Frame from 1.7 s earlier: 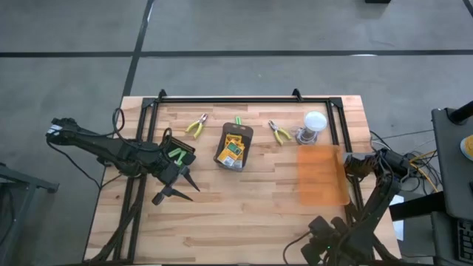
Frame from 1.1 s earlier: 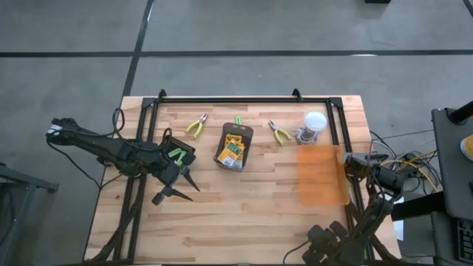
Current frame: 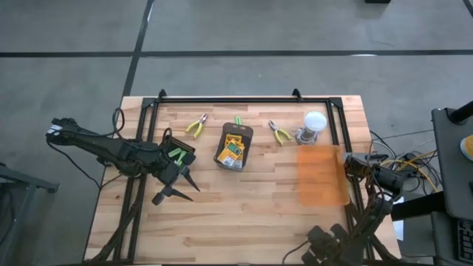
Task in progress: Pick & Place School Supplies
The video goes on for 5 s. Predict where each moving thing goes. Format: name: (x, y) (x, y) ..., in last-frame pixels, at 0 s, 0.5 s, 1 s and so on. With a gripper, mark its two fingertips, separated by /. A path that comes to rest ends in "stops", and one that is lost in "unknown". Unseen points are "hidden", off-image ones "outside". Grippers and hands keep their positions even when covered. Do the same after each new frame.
green battery: hidden hidden hidden (263, 212) (258, 209) (250, 207) (237, 204) (225, 197) (222, 193) stops
robot's left gripper: (200, 192)/(193, 201) (200, 192)/(193, 201) (200, 192)/(193, 201) (200, 192)/(193, 201) (200, 192)/(193, 200) (201, 191)/(194, 200) (201, 191)/(194, 200) (215, 182)/(212, 191) (225, 186)/(221, 195) (223, 194)/(218, 203) (223, 194)/(218, 203)
robot's right gripper: (317, 245)/(320, 243) (305, 235)/(307, 232) (283, 228)/(285, 224) (264, 214)/(266, 210) (261, 212)/(263, 207) (255, 207)/(257, 202) (242, 209)/(244, 204) (229, 199)/(231, 194) (225, 194)/(227, 189) stops

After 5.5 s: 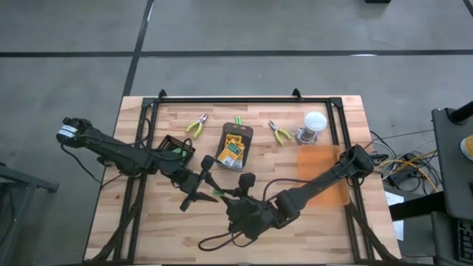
green battery: (219, 193) (218, 194) (218, 194) (218, 195) (216, 187) (211, 167) hidden hidden hidden hidden hidden
robot's left gripper: (223, 194)/(218, 203) (222, 196)/(219, 200) (222, 196)/(219, 201) (222, 196)/(219, 201) (225, 183)/(224, 188) (216, 164)/(216, 169) (192, 143)/(194, 147) (181, 147)/(184, 150) (176, 149)/(179, 152) (177, 150)/(180, 153) (177, 148)/(183, 155)

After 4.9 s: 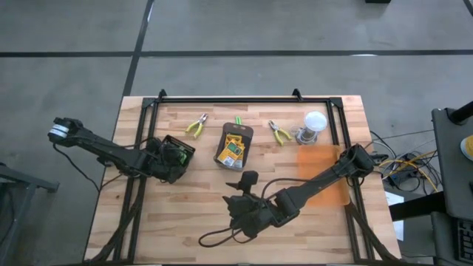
robot's left gripper: (177, 149)/(183, 155) (181, 145)/(186, 153) (189, 137)/(195, 145) (190, 137)/(196, 146) (192, 141)/(197, 150) (195, 141)/(200, 150) (200, 130)/(204, 141) (190, 107)/(198, 115) (188, 109)/(197, 114) (180, 106)/(188, 110) (199, 111)/(206, 114)
robot's right gripper: (224, 195)/(228, 183) (224, 196)/(228, 183) (227, 196)/(230, 184) (231, 196)/(233, 184) (245, 203)/(247, 190) (274, 181)/(281, 169) (284, 149)/(293, 140) (282, 139)/(289, 131) (283, 136)/(290, 127) (284, 127)/(292, 118) (285, 119)/(293, 111)

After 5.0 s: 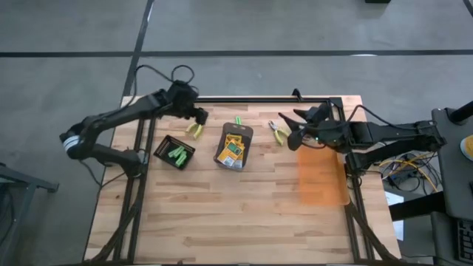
robot's left gripper: (199, 111)/(206, 114) (220, 96)/(227, 98) (224, 93)/(231, 93) (225, 95)/(232, 93) (223, 93)/(232, 92) (228, 97)/(236, 96) (235, 103)/(244, 102) (234, 111)/(242, 110) (234, 119)/(242, 118) (233, 120)/(242, 119) (232, 123)/(240, 122)

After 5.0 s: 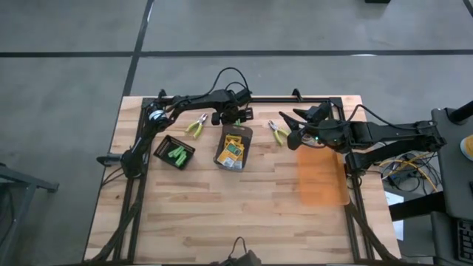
robot's left gripper: (232, 123)/(240, 122) (235, 122)/(243, 120) (231, 124)/(239, 123) (224, 126)/(232, 125) (221, 115)/(230, 114) (230, 116)/(238, 116) (228, 121)/(236, 120) (227, 121)/(236, 121) (225, 119)/(233, 119) (226, 117)/(234, 117) (241, 113)/(249, 112)

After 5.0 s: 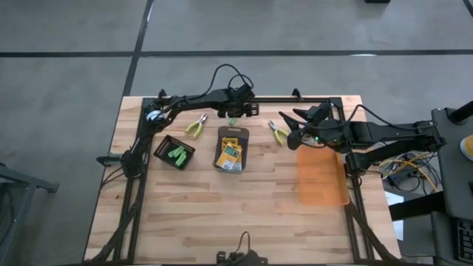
green battery: (232, 120) (230, 120) (228, 120) (217, 120) (212, 120) (211, 120) (211, 120) hidden hidden hidden hidden
robot's left gripper: (241, 113)/(249, 112) (235, 119)/(243, 119) (229, 119)/(238, 119) (216, 118)/(225, 117) (212, 113)/(220, 112) (206, 117)/(214, 117) (208, 121)/(216, 120) (209, 120)/(217, 119) (210, 119)/(214, 119) (211, 118)/(215, 118) (207, 109)/(212, 108)

